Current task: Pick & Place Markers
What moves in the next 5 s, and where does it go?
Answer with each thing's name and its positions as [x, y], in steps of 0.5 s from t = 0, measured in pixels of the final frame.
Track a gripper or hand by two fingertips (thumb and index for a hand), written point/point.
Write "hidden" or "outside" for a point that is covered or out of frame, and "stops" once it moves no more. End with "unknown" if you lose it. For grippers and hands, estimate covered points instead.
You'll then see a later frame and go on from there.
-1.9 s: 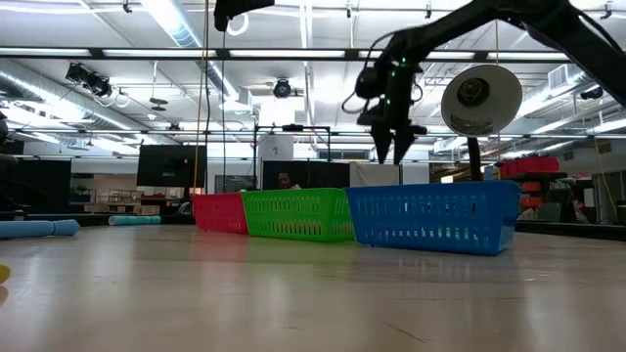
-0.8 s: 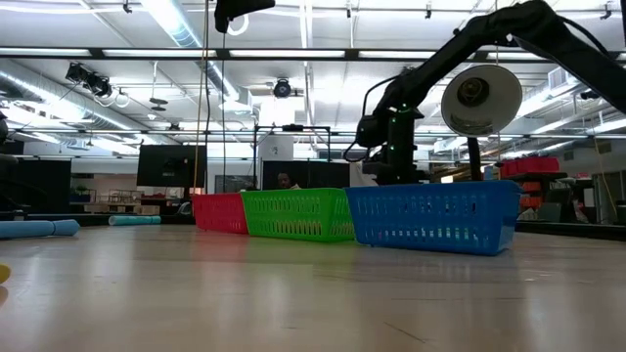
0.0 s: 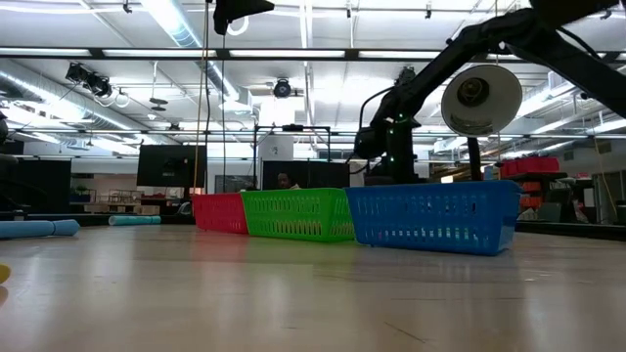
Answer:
blue marker: hidden hidden hidden hidden [393, 147] [386, 118] [375, 107] [359, 92] [342, 79] [323, 92] [312, 136]
robot's left gripper: [275, 7]/outside [275, 7]/outside [274, 9]/outside [274, 10]/outside [274, 10]/outside [274, 10]/outside [274, 10]/outside [273, 7]/outside [252, 7]/outside outside [235, 0]/outside
robot's right gripper: [395, 224]/[409, 222] [399, 231]/[410, 230] [403, 229]/[405, 229] [394, 192]/[396, 192] [387, 147]/[389, 148] [378, 117]/[381, 118] [366, 109]/[369, 110] [351, 95]/[354, 96] [333, 79]/[336, 81] [311, 88]/[315, 91] [302, 135]/[306, 137]

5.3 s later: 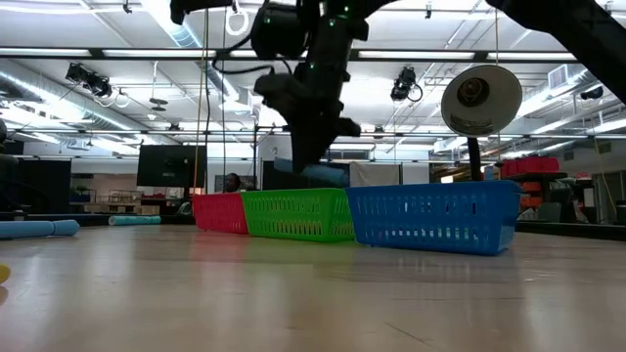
robot's left gripper: [233, 3]/outside [233, 2]/outside [234, 1]/outside [234, 1]/outside [233, 3]/outside [233, 3]/outside [233, 5]/outside [235, 11]/outside [248, 18]/outside [250, 16]/outside [251, 10]/outside
robot's right gripper: [301, 172]/[305, 173] [303, 210]/[307, 211] [291, 206]/[303, 210] [295, 193]/[307, 197] [320, 131]/[328, 138] [350, 82]/[350, 82] [408, 4]/[408, 4] outside outside [414, 53]/[414, 53] [451, 72]/[451, 72]

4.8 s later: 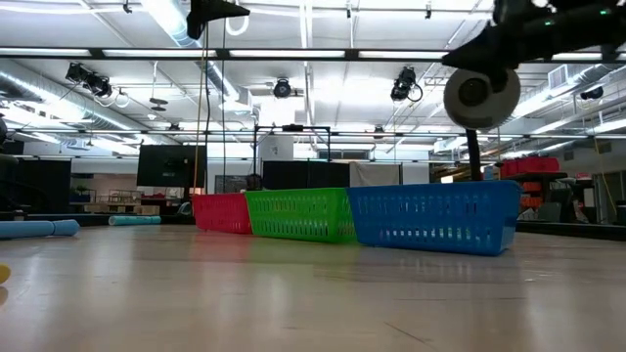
robot's left gripper: [250, 13]/outside [251, 10]/outside [251, 11]/outside [251, 10]/outside [251, 10]/outside [250, 15]/outside [251, 35]/[262, 18] [274, 62]/[290, 49] [283, 97]/[301, 90] [279, 112]/[298, 105] [285, 154]/[306, 152]
robot's right gripper: [441, 61]/[441, 61] [450, 72]/[450, 72] [467, 109]/[467, 109] [474, 139]/[474, 139] [473, 145]/[473, 145] stops

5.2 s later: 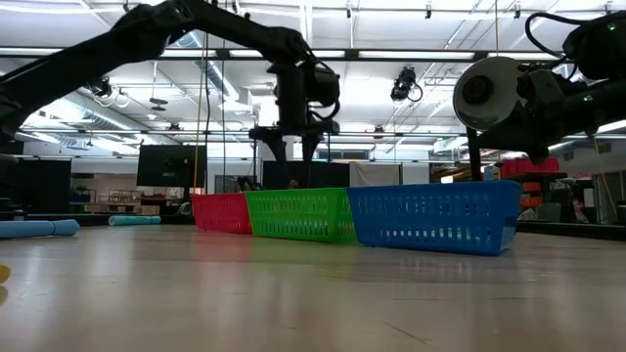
human hand: outside outside outside outside outside outside outside outside [405, 44]/[385, 22] [404, 41]/[388, 18] [405, 38]/[393, 12]
robot's left gripper: [284, 171]/[305, 169] [283, 194]/[305, 193] [275, 204]/[297, 203] [292, 218]/[315, 215] [295, 217]/[318, 213] [290, 216]/[312, 212] [286, 225]/[308, 221] [297, 225]/[312, 220] [302, 225]/[311, 222] [303, 225]/[310, 222] [300, 226]/[302, 225]

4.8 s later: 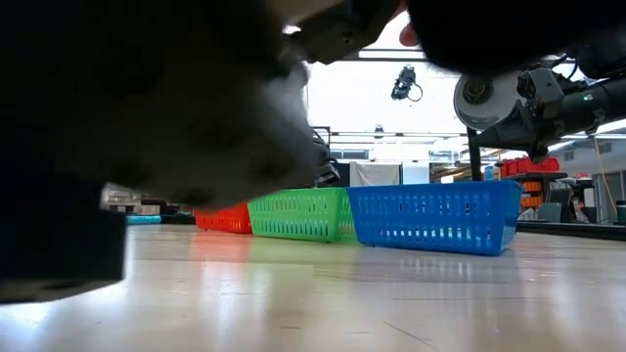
robot's left gripper: [302, 226]/[306, 224] [298, 226]/[301, 225] [293, 227]/[296, 226] [284, 230]/[294, 229] [289, 228]/[290, 228] [295, 202]/[295, 202] [294, 195]/[294, 195] [292, 195]/[296, 194] [288, 197]/[288, 199] [273, 217]/[272, 219] [276, 226]/[273, 228]

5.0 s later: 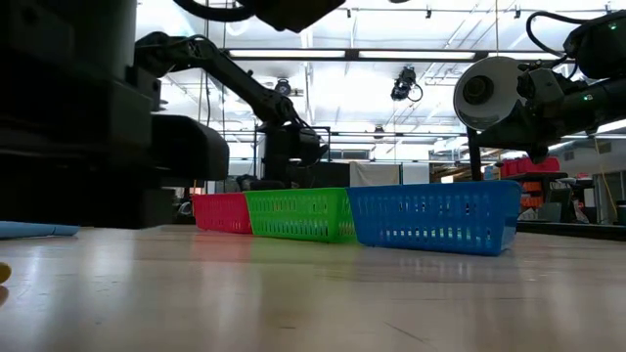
pink marker: hidden hidden hidden [293, 183] [289, 172] [284, 161] [269, 150] [237, 139] [251, 157] [252, 192] hidden
robot's left gripper: [276, 226]/[273, 228] [273, 228]/[272, 229] [277, 218]/[278, 218] [287, 182]/[288, 182] [277, 166]/[280, 165] [282, 156]/[286, 155] [279, 152]/[283, 152] [235, 140]/[239, 140] [246, 158]/[251, 158] [247, 192]/[251, 192] [239, 207]/[248, 206]

